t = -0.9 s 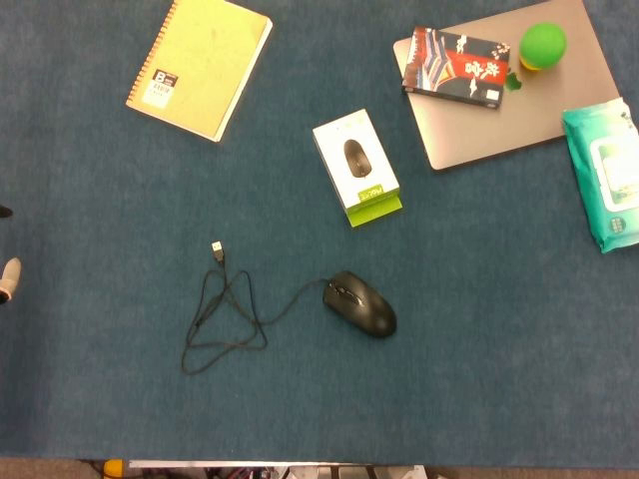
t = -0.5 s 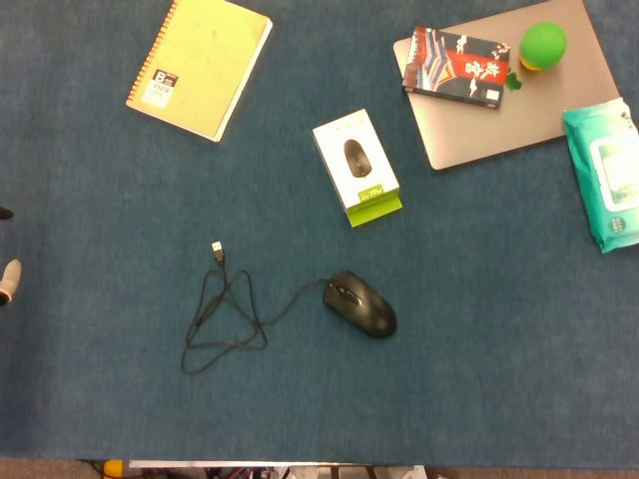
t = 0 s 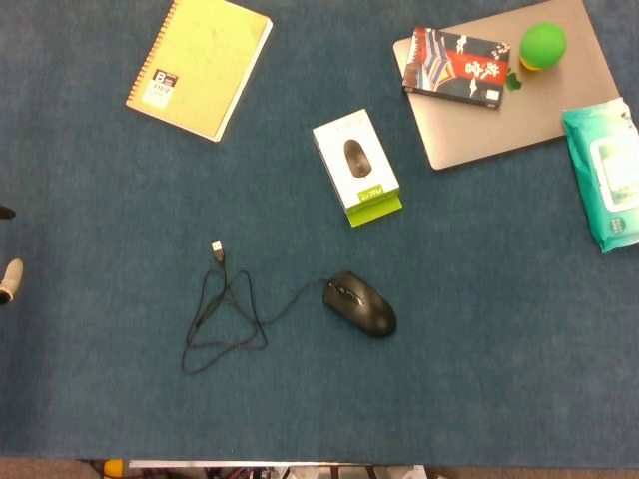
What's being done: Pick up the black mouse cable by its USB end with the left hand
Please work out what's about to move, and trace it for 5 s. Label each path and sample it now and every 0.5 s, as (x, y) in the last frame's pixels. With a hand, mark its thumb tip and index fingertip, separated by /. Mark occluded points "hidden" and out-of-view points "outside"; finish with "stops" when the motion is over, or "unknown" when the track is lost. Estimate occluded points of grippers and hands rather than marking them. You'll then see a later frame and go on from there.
left robot hand: (18, 261)/(14, 214) (60, 272)/(68, 224) (131, 289)/(157, 233) (162, 274)/(193, 238) (183, 271)/(217, 251) (201, 268)/(238, 251) (204, 268)/(240, 252) (207, 265)/(243, 251) (206, 264)/(240, 250) (206, 262)/(232, 250) (208, 261)/(227, 251)

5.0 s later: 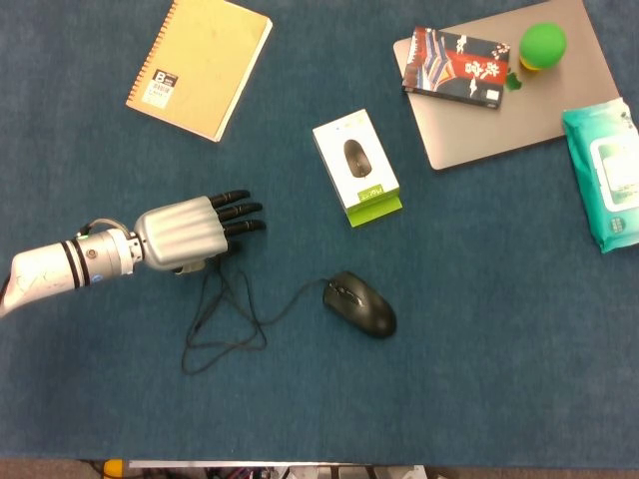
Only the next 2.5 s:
black USB mouse cable: (231, 313) (230, 313) (231, 313) (238, 309) (248, 306) (256, 306)
left robot hand: (208, 261)/(227, 251) (210, 261)/(225, 253) (211, 262)/(226, 255) (228, 259)/(239, 250) (251, 255)/(259, 246) (272, 253)/(279, 243)

